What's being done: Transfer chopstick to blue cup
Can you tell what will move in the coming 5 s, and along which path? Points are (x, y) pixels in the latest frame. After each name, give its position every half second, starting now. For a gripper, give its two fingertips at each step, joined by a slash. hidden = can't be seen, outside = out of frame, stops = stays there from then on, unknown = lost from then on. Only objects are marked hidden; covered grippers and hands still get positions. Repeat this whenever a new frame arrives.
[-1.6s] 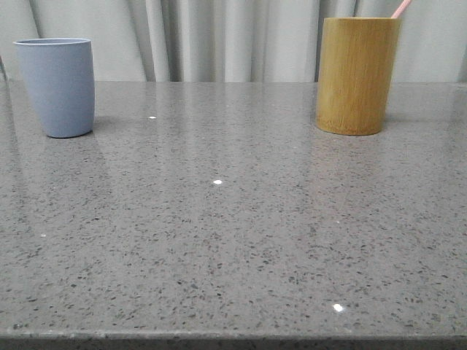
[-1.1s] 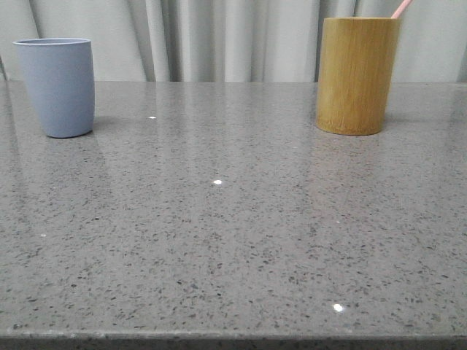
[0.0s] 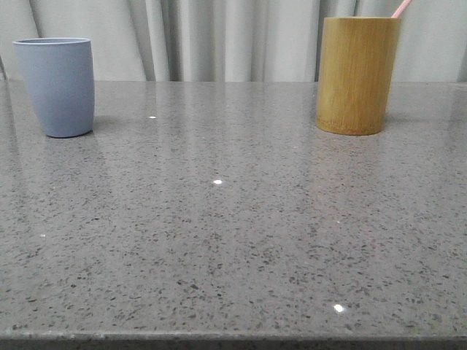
blue cup: (60, 87) (60, 87) (60, 87) (60, 87) (60, 87) (60, 87) (105, 68) (180, 36) (232, 72) (232, 90) (233, 91)
black gripper: outside outside outside outside outside (5, 54)/(60, 46) outside outside (199, 42)/(213, 40) (201, 60)/(216, 59) (197, 52)/(225, 51)

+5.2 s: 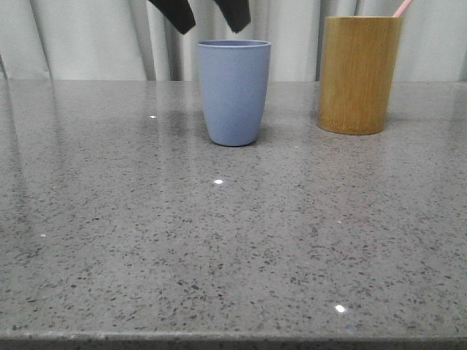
pink chopstick: (381, 38) (381, 38) (381, 38) (381, 38) (381, 38) (381, 38) (381, 38) (381, 38) (386, 38) (387, 27) hidden

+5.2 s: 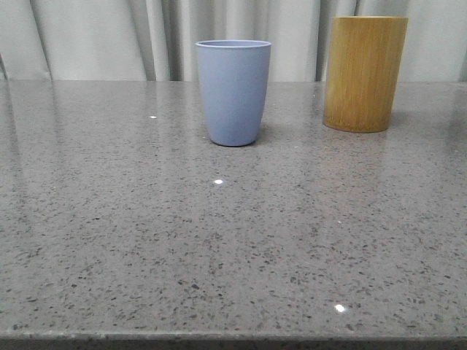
pink chopstick: hidden hidden (249, 28) (261, 50) stops

